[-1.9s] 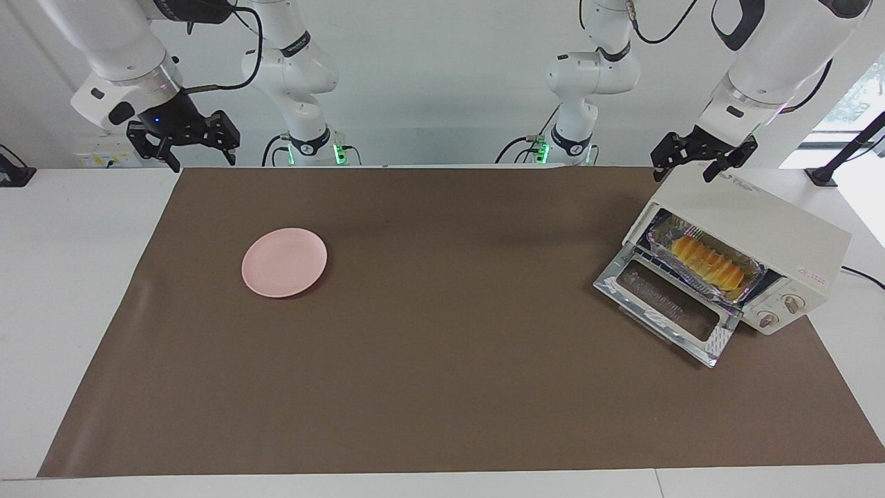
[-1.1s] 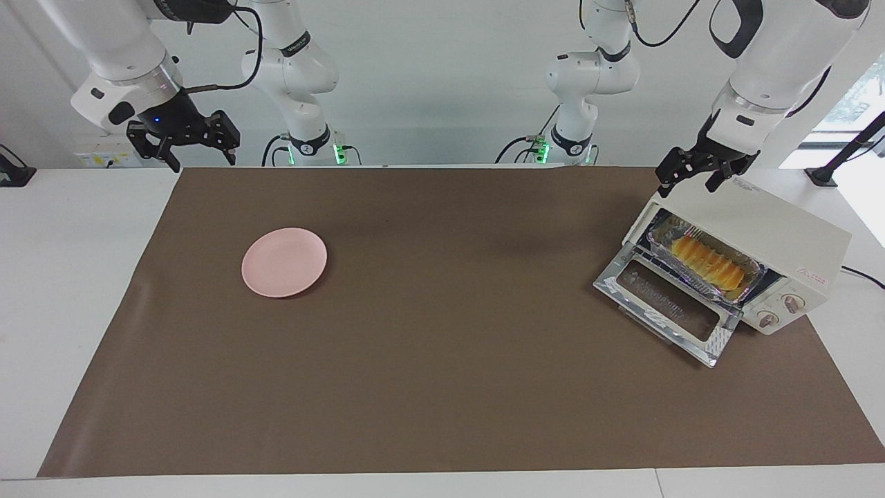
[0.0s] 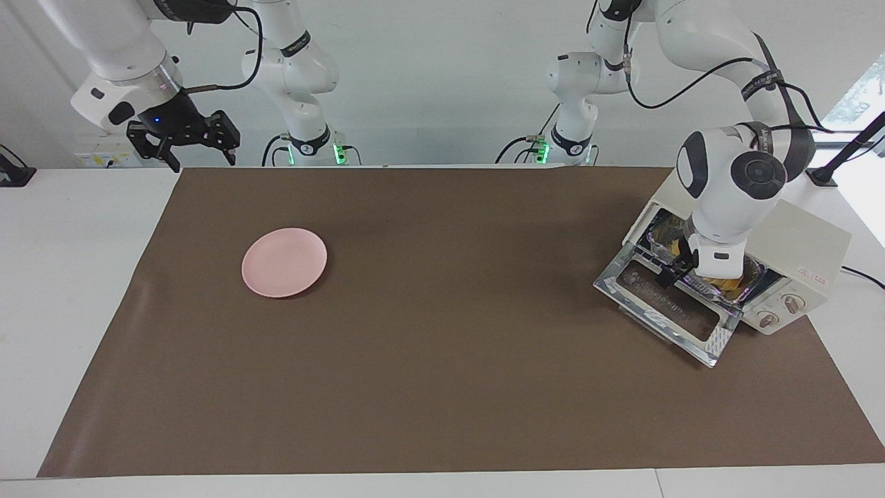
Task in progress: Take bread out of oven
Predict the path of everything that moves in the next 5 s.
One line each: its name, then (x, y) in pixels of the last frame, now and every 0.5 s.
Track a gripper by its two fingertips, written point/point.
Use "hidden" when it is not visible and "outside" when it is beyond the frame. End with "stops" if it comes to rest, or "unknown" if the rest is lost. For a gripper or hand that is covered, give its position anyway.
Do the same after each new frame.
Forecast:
foil tray: (702, 259) (702, 259) (700, 272) (619, 279) (540, 284) (501, 282) stops
yellow ridged bread: (707, 263) (707, 263) (705, 276) (620, 286) (536, 294) (499, 289) (498, 296) stops
robot's left gripper: (669, 286)/(699, 262) (660, 290)/(683, 270) (670, 279)/(671, 279) (634, 299)/(635, 299) (506, 281)/(507, 281) (469, 276)/(470, 276) (467, 280)/(475, 280) (492, 280)/(531, 272) (634, 242)/(674, 230) (646, 191)/(687, 181) (646, 188)/(687, 179)
robot's right gripper: (179, 168)/(230, 161) (179, 168)/(230, 161) (179, 168)/(230, 161) (179, 168)/(230, 161) (179, 168)/(230, 161) (179, 168)/(230, 161) (180, 168)/(231, 161) (182, 167)/(233, 160) (203, 167)/(254, 161) (299, 187)/(346, 187) (386, 226)/(427, 232)

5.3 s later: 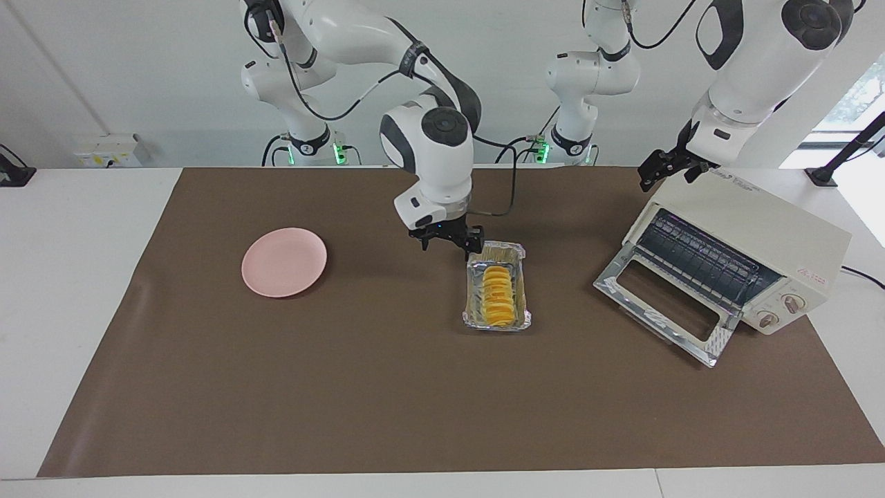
foil tray: (496, 286) (496, 286) (496, 286) (496, 286) (487, 288) (404, 313) (318, 334) (288, 348) (272, 361) stops
yellow ridged bread: (498, 296) (498, 296) (498, 296) (497, 296) (488, 297) (405, 323) (322, 343) (294, 358) (279, 371) stops
robot's right gripper: (425, 249)/(464, 259) (446, 280)/(483, 291) (443, 286)/(480, 294) (454, 290)/(468, 292) (456, 292)/(457, 292) (374, 309)/(375, 309) (281, 335)/(282, 335) (237, 356)/(238, 356) (240, 365)/(241, 365) (230, 367)/(253, 364) (235, 355)/(281, 349)

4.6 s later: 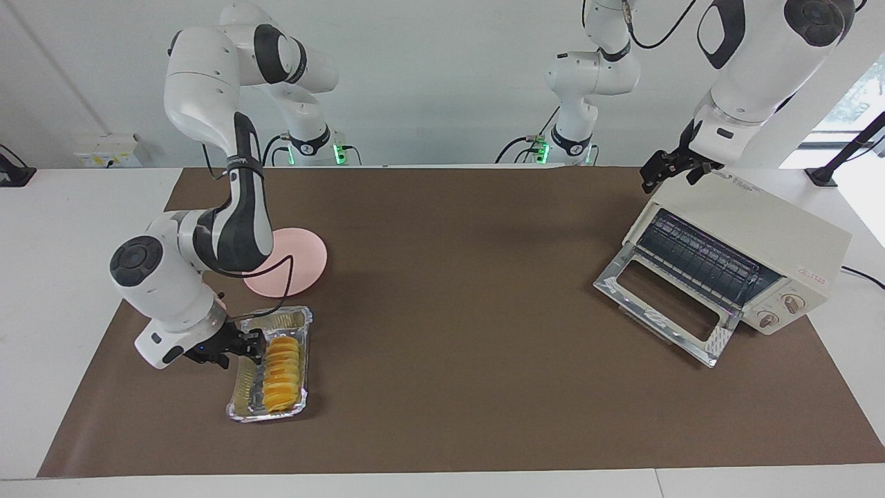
yellow ridged bread: (282, 373) (282, 373) (282, 373) (280, 375) (277, 378) (266, 366) (266, 312) (275, 274) (285, 264) (293, 262) (295, 261)
robot's right gripper: (225, 361)/(258, 357) (243, 359)/(290, 353) (248, 366)/(293, 360) (253, 366)/(293, 362) (270, 366)/(278, 366) (261, 352)/(265, 351) (259, 294)/(263, 294) (274, 253)/(278, 252) (288, 251)/(291, 251) (281, 251)/(298, 251) (247, 230)/(289, 229)

